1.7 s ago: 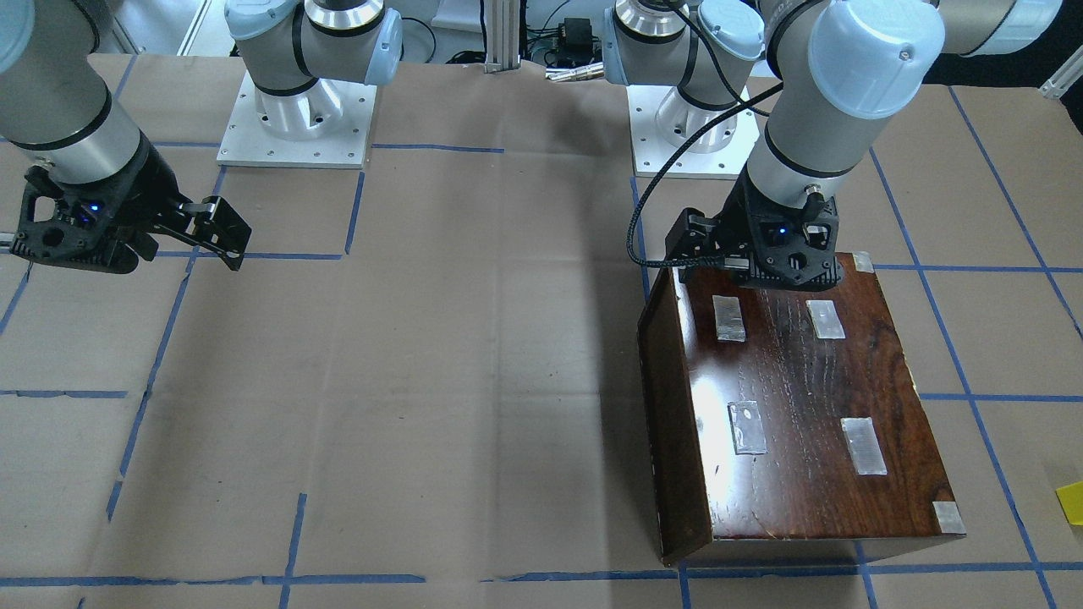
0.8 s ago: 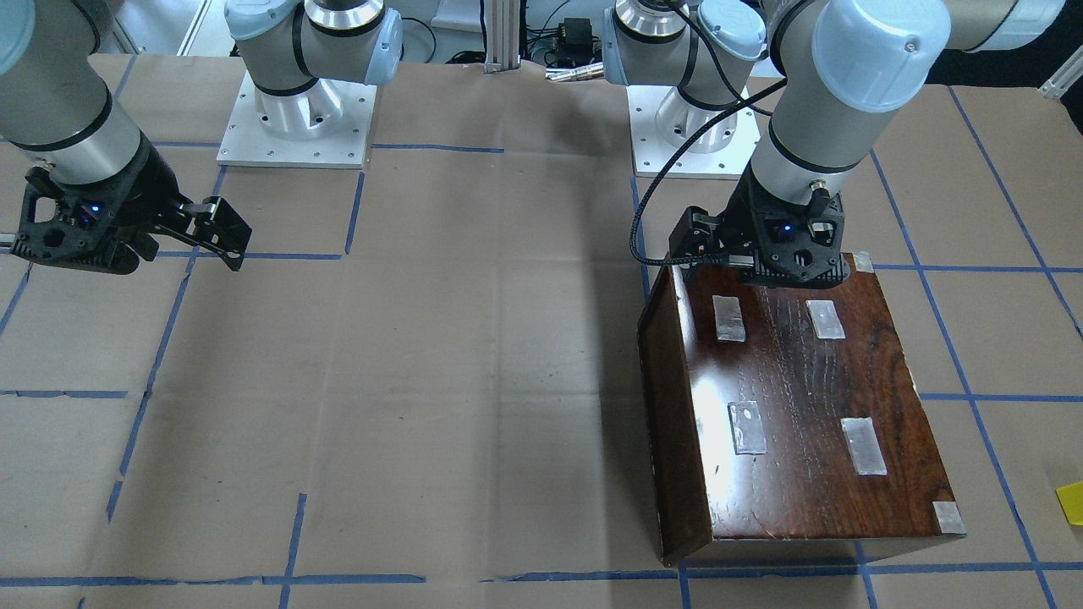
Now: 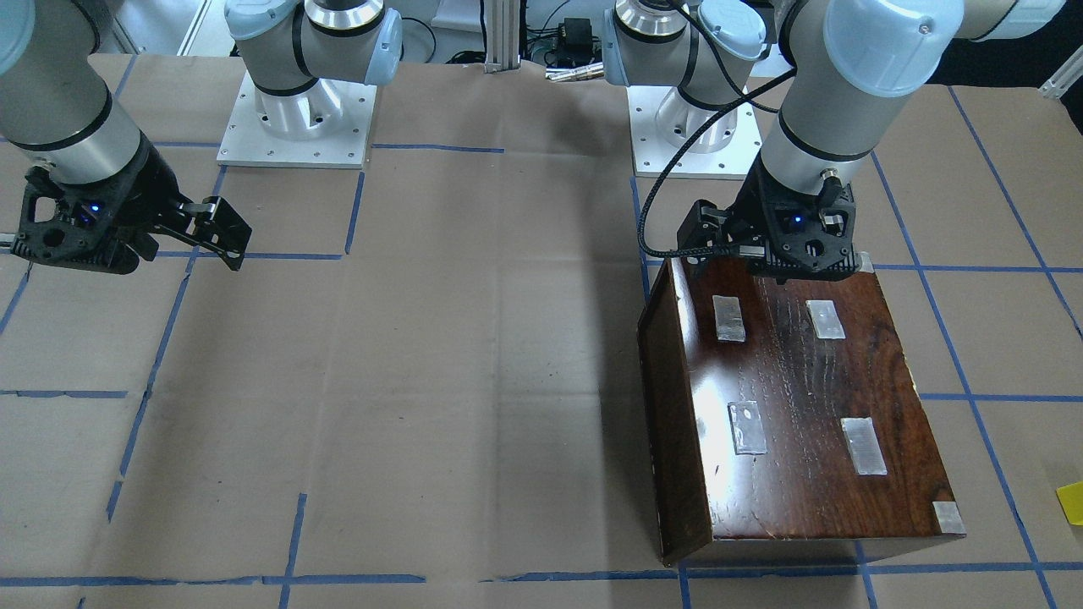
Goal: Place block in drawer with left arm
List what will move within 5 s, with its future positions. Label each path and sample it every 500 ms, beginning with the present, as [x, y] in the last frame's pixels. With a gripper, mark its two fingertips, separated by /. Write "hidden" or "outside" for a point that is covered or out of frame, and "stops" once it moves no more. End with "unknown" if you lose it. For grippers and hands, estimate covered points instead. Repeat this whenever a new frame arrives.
robot's left gripper: [773, 278]/[696, 272] [789, 278]/[711, 272] [894, 285]/[819, 285] [1006, 313]/[936, 313] [1009, 351]/[950, 352] [973, 388]/[924, 384] [970, 405]/[926, 400] [962, 409]/[920, 404] [954, 410]/[912, 404] [947, 410]/[906, 404] [943, 411]/[902, 406]

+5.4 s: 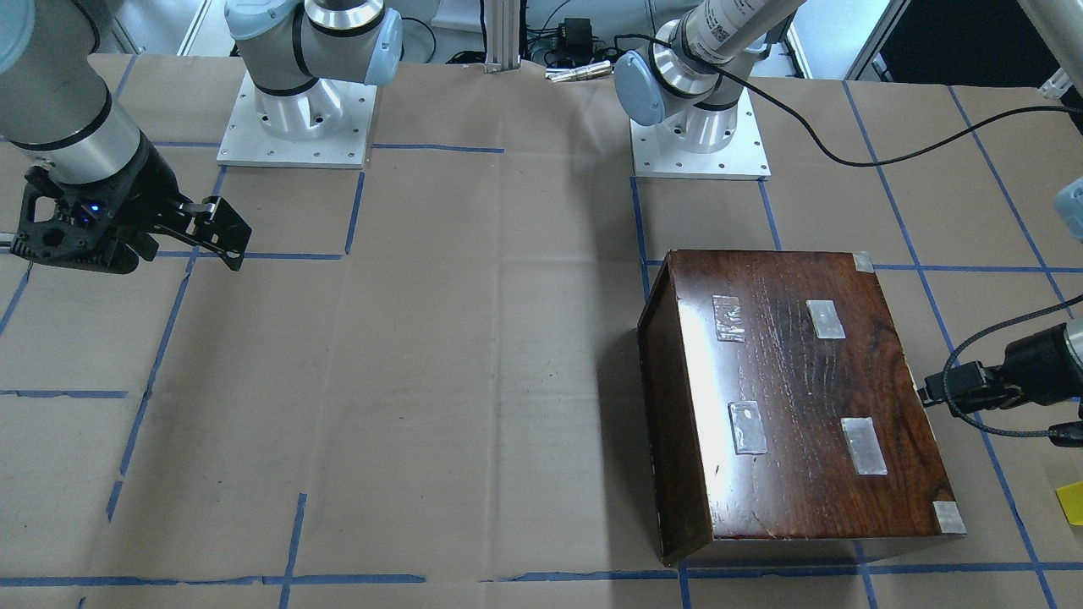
light wooden drawer: hidden [839, 399] [858, 399] [878, 399] [894, 399] [909, 399] [922, 400] [934, 402] stops
robot's left gripper: [946, 410]/[904, 405] [961, 405]/[916, 401] [980, 398]/[934, 396] [1001, 391]/[954, 392] [1021, 385]/[973, 386] [1036, 379]/[989, 380] [1045, 377]/[998, 379] [1058, 377]/[1009, 380] outside/[1049, 393] outside outside

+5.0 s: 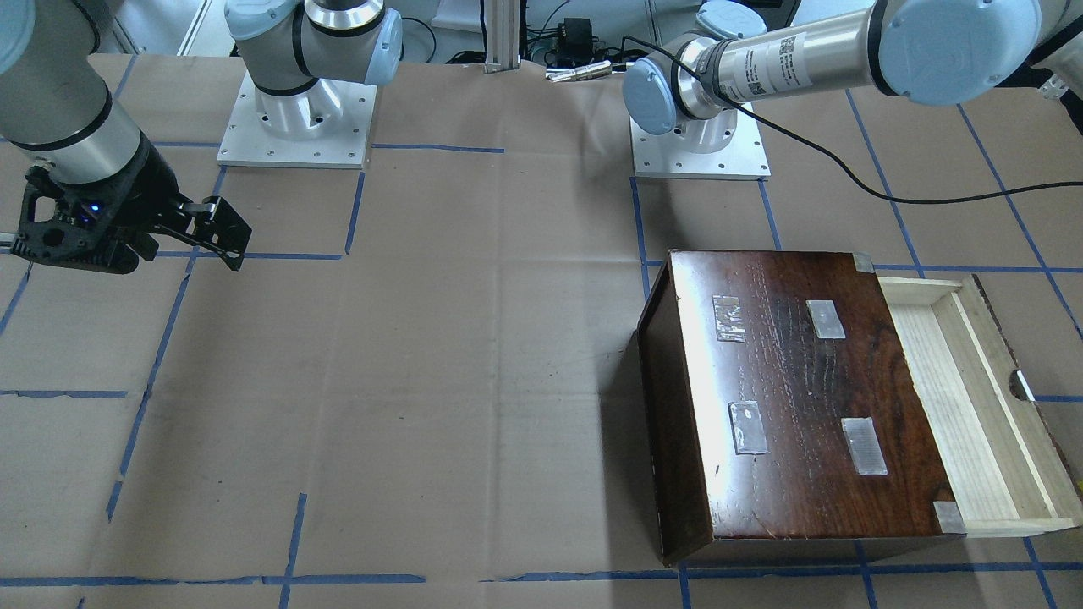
yellow block: hidden hidden hidden hidden hidden [1081, 360] [1012, 354] [967, 361] [951, 379] [944, 384] [941, 383]
robot's left gripper: outside outside/[1078, 495] outside/[1068, 501] outside/[1071, 511] outside outside [1020, 353]/[983, 351] [960, 370]/[926, 369] [950, 388]/[916, 387] [945, 392]/[911, 390] [948, 391]/[906, 389]

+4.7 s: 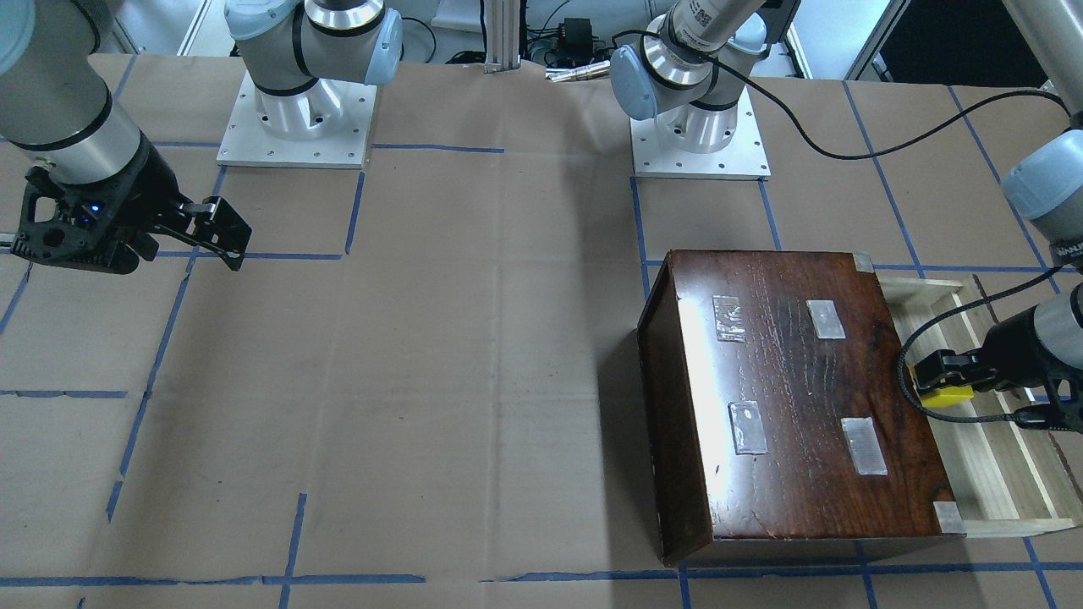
robot's left gripper: [944, 392]/[910, 390] [965, 387]/[906, 384] [998, 346]/[931, 341] [918, 297]/[849, 293] [777, 258]/[707, 255] [726, 256]/[653, 249] [726, 256]/[654, 248] [740, 259]/[666, 251] stops

